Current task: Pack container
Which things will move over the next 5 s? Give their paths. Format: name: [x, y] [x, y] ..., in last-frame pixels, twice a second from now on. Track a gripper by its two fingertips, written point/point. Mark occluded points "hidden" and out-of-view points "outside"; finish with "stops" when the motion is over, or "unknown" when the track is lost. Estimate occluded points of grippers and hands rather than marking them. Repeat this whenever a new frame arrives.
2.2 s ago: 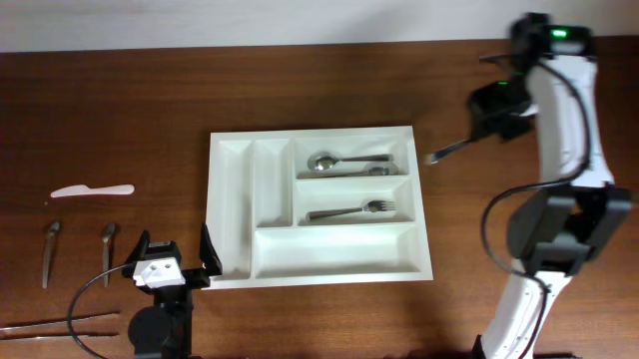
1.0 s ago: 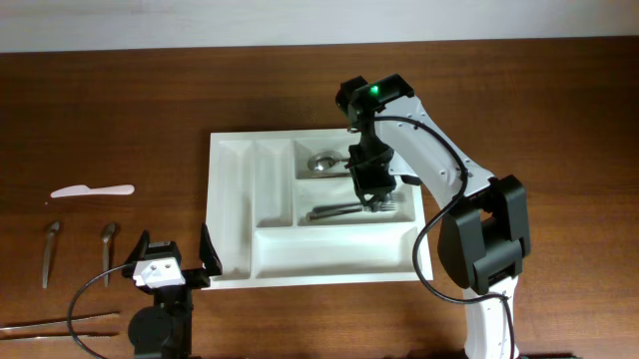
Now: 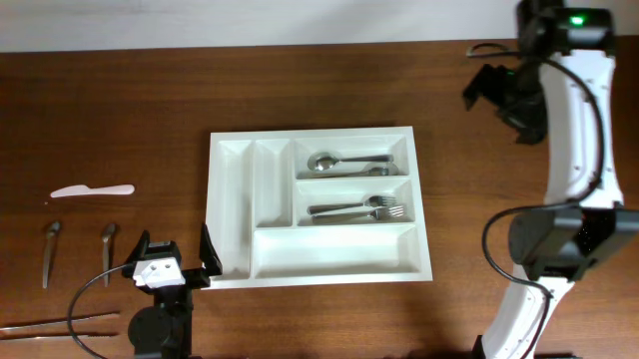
robot's left gripper: [148, 232]/[203, 225] [148, 232]/[203, 225] [148, 232]/[203, 225] [148, 232]/[203, 225] [148, 232]/[203, 225] [148, 232]/[203, 225] [148, 232]/[203, 225] [148, 232]/[203, 225] [148, 232]/[203, 225] [150, 233]/[204, 225] [101, 231]/[162, 213]
robot's right gripper: [473, 109]/[519, 138] [525, 169]/[590, 187] [529, 239]/[599, 256] [549, 243]/[621, 265] [538, 231]/[606, 252] [533, 216]/[599, 236] [530, 205]/[592, 223] [593, 211]/outside [585, 215]/[629, 253] stops

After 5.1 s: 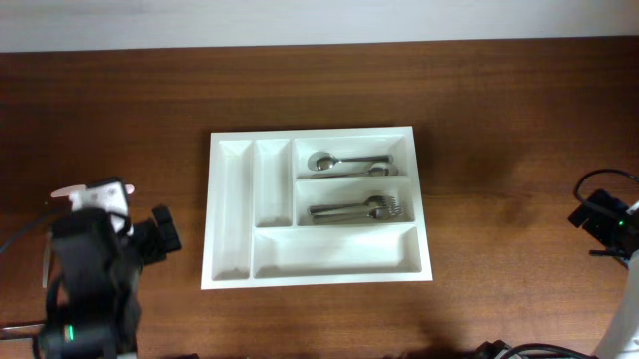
robot's left gripper: [102, 227]/[162, 209] [98, 258]/[152, 237] [88, 254]/[141, 236] [75, 267]/[124, 247] [68, 247]/[120, 240] [78, 255]/[128, 247] [86, 260]/[133, 250] [83, 262]/[130, 252] [82, 263]/[129, 253] [84, 263]/[131, 253] [101, 256]/[111, 254]

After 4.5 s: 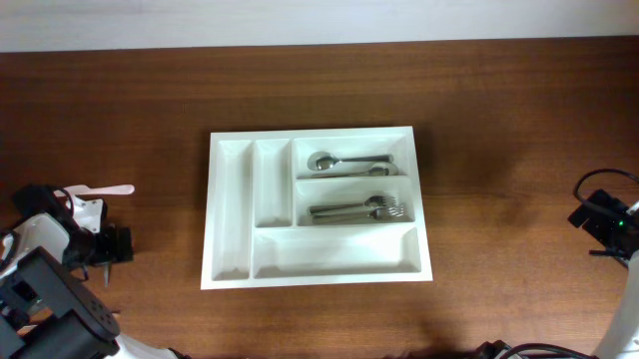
small metal spoon: [107, 253] [107, 253] [105, 242] [104, 231] [162, 174] [231, 163] [232, 183] [242, 197] stops
robot's left gripper: [84, 263]/[131, 253] [101, 256]/[111, 254] [105, 255]/[105, 255] [103, 233]/[103, 233] [169, 154]/[169, 154] [241, 166]/[241, 166] [230, 183]/[233, 183] [202, 174]/[243, 171] [83, 204]/[138, 196] [3, 250]/[57, 229] [10, 238]/[61, 231]

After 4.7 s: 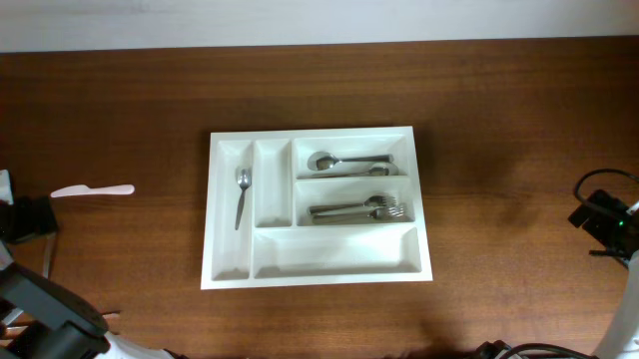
small metal spoon: [50, 253] [50, 253] [50, 253] [50, 253] [50, 253] [53, 251] [59, 248] [65, 244] [64, 244] [65, 240] [67, 233]
robot's left gripper: outside/[52, 227] [24, 247]/[72, 242] [33, 254]/[80, 250] [36, 256]/[83, 252] [37, 256]/[83, 252] [43, 257]/[88, 250] [55, 252]/[73, 249] [59, 251]/[69, 249] [63, 249]/[63, 249] [44, 242]/[82, 236] [65, 228]/[77, 226]

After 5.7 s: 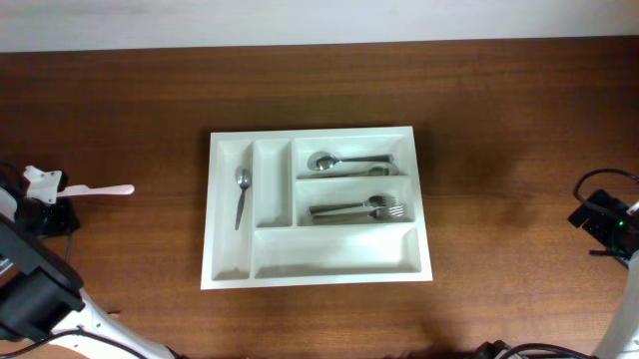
small metal spoon: [70, 230] [94, 203] [146, 158] [185, 172] [225, 186] [240, 191] stops
robot's left gripper: [67, 226]/[78, 225] [69, 173]/[79, 172] [149, 130]/[158, 129] [204, 150]/[213, 148] [225, 158]/[237, 156] [221, 147]/[242, 145] [170, 136]/[207, 118] [136, 180]/[158, 140] [99, 192]/[109, 149] [105, 211]/[120, 173] [109, 206]/[120, 166]

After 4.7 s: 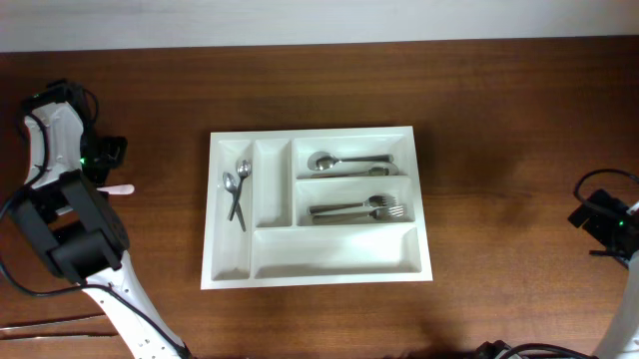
pink plastic knife: [92, 190] [92, 190] [92, 190] [92, 190] [91, 193] [91, 188] [95, 166] [128, 157] [182, 156] [235, 156] [270, 164]
robot's left gripper: [105, 205]/[120, 166] [107, 208]/[119, 169] [110, 213]/[122, 173] [110, 211]/[121, 173] [102, 208]/[105, 190] [104, 201]/[104, 201] [102, 195]/[103, 192] [171, 120]/[174, 117] [247, 143]/[251, 143] [249, 163]/[253, 162] [273, 179]/[277, 179]

